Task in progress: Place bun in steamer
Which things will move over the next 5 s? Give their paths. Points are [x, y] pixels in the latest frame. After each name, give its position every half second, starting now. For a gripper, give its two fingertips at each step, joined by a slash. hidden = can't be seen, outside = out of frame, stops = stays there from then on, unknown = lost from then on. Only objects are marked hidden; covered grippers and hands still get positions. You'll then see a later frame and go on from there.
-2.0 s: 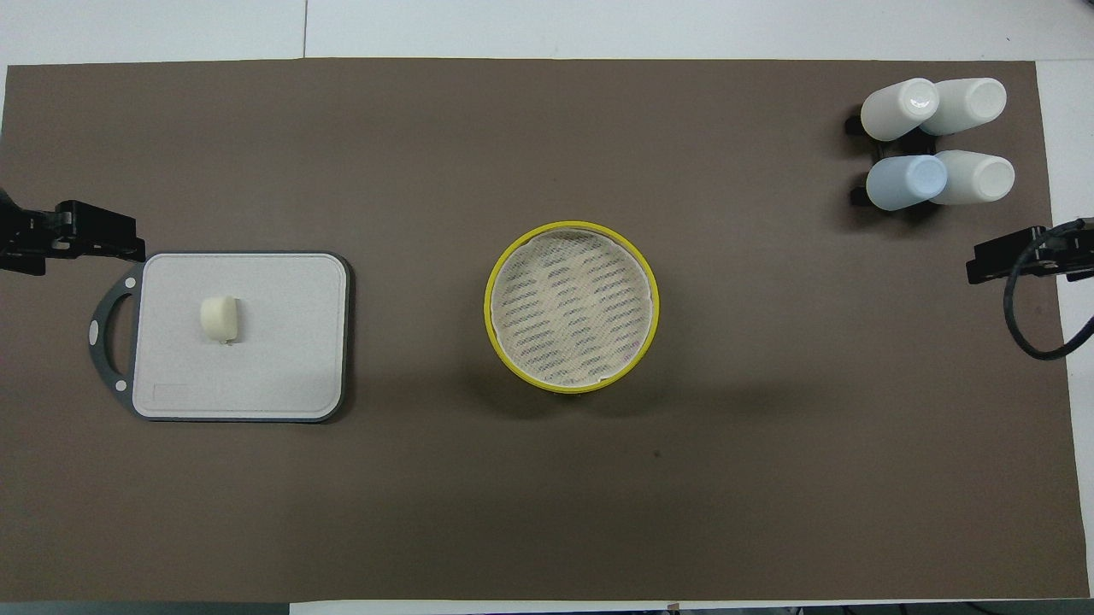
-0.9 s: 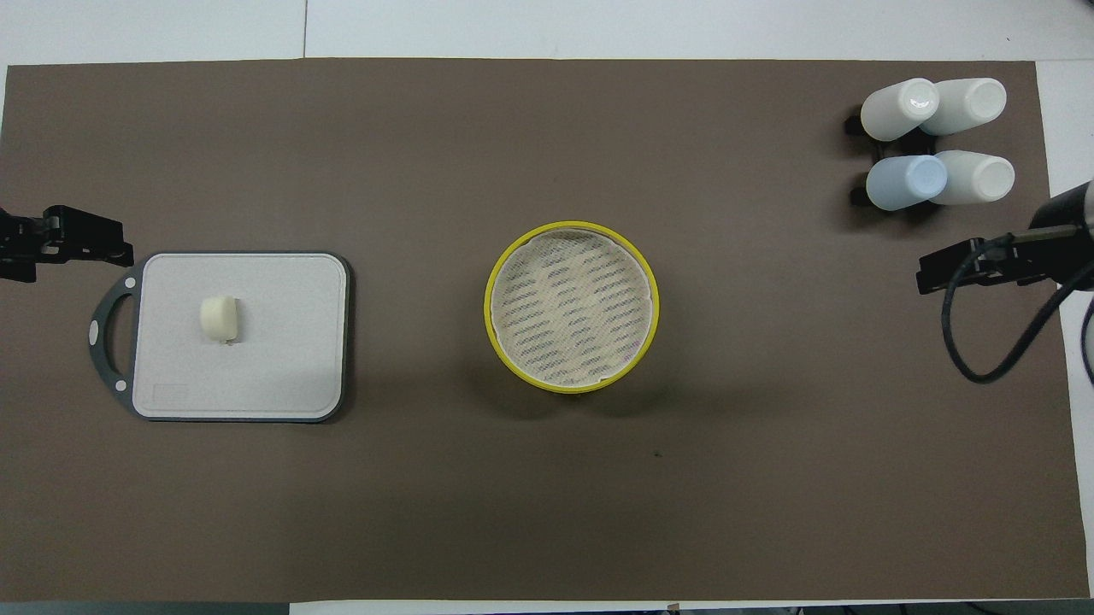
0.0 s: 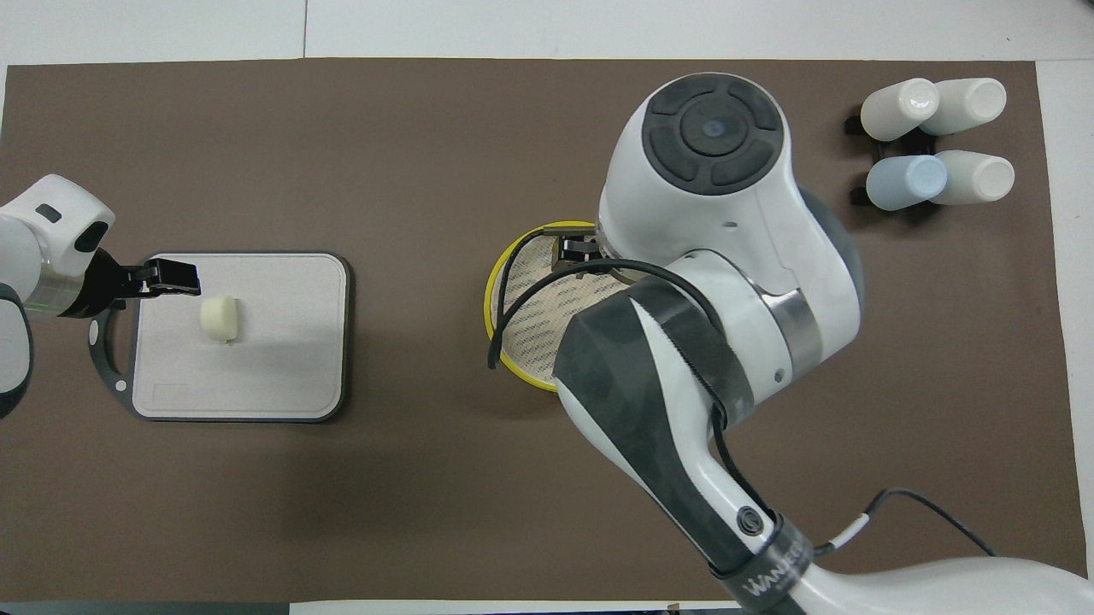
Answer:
small white bun: [219, 318] [219, 318] [219, 318] [219, 318] [219, 318] [220, 319] [222, 321] [219, 315] [216, 297] [282, 278] [417, 273]
yellow-rimmed woven steamer lid: [571, 306] hidden [571, 306] [571, 306] [571, 306] [571, 306] [571, 307] [583, 305] [617, 282] hidden hidden
robot's left gripper: [195, 283]/[126, 297] [227, 304]/[164, 317] [240, 298]/[180, 310] [251, 305]/[193, 317] [250, 308]/[200, 318] [243, 310]/[212, 317] [240, 309]/[214, 314] [232, 303]/[214, 307] [226, 285]/[207, 290] [286, 263]/[266, 270] [438, 252]/[418, 263]
robot's right gripper: [663, 273]/[584, 269] [557, 289]/[483, 281] [524, 288]/[453, 284] [515, 282]/[446, 278] [527, 297]/[460, 294] [522, 304]/[470, 301] [489, 312]/[483, 311] [491, 309]/[485, 309] [515, 288]/[508, 288] [615, 230]/[607, 231] [706, 193]/[699, 193]

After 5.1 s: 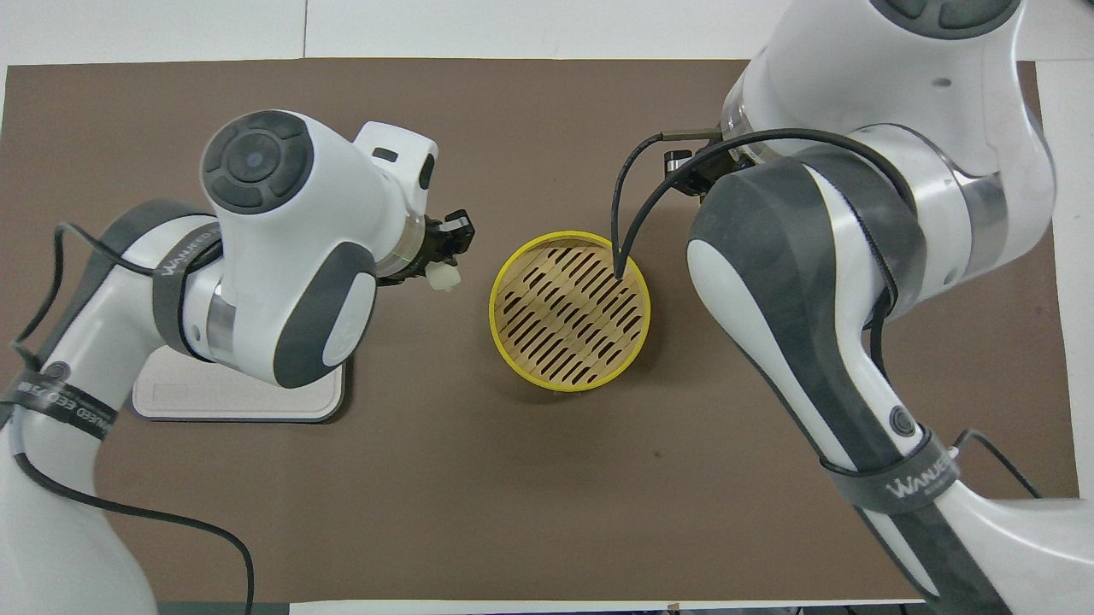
small white bun: [441, 272] [573, 292] hidden hidden [556, 309] hidden hidden hidden hidden hidden hidden
yellow-rimmed woven steamer lid: hidden hidden hidden [803, 229] [803, 229] [750, 252] [675, 284] [611, 301] [578, 300] stops
robot's left gripper: [469, 255]/[448, 266] [575, 272]/[554, 283] [574, 287]/[552, 296] [570, 298]/[542, 310] [574, 268]/[516, 296] [422, 195]/[362, 238] [249, 190]/[179, 230] [119, 225]/[40, 257] [107, 245]/[26, 272] [136, 254]/[53, 276] [126, 286]/[39, 305]
robot's right gripper: [718, 196]/[711, 196] [739, 218]/[732, 219] [731, 226]/[724, 226] [730, 219]/[723, 219] [729, 222]/[722, 222] [708, 213]/[701, 214] [580, 274]/[573, 273] [509, 289]/[503, 288] [493, 285]/[487, 284] stops

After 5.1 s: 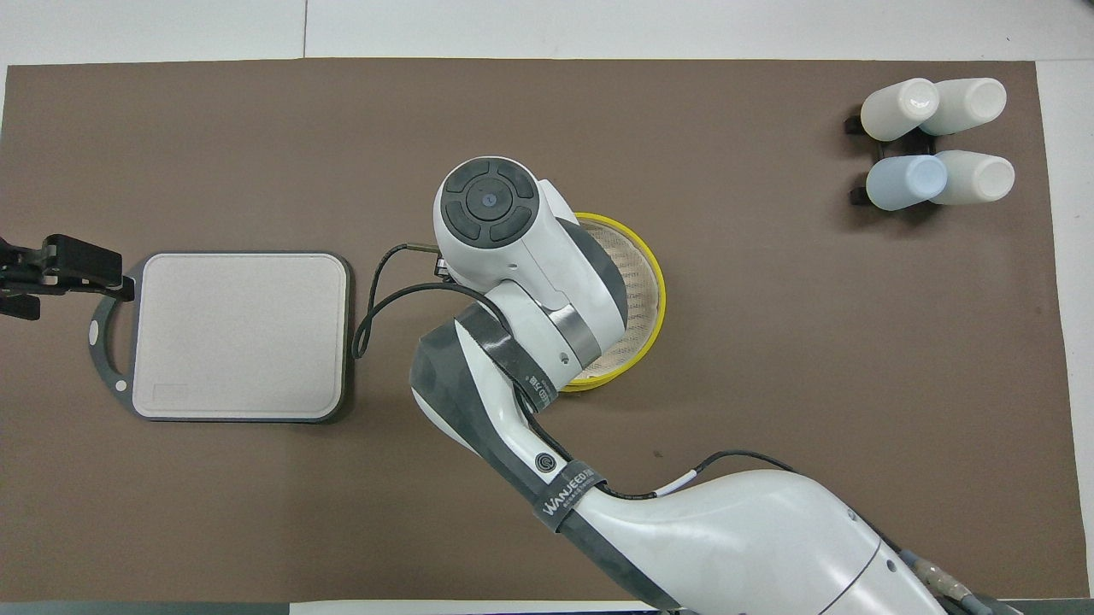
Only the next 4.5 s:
robot's left gripper: [126, 288]/[39, 307] [131, 286]/[44, 304] [152, 279]/[64, 293] [145, 268]/[57, 283] [142, 264]/[53, 278] stops
robot's right gripper: [496, 286]/[490, 285] [489, 294]/[483, 293] [491, 296]/[485, 295] [515, 294]/[462, 284] [645, 226]/[560, 225] [886, 178]/[798, 187] [979, 245]/[890, 246] [1039, 259]/[948, 253] [1069, 276]/[976, 266] outside/[997, 249]

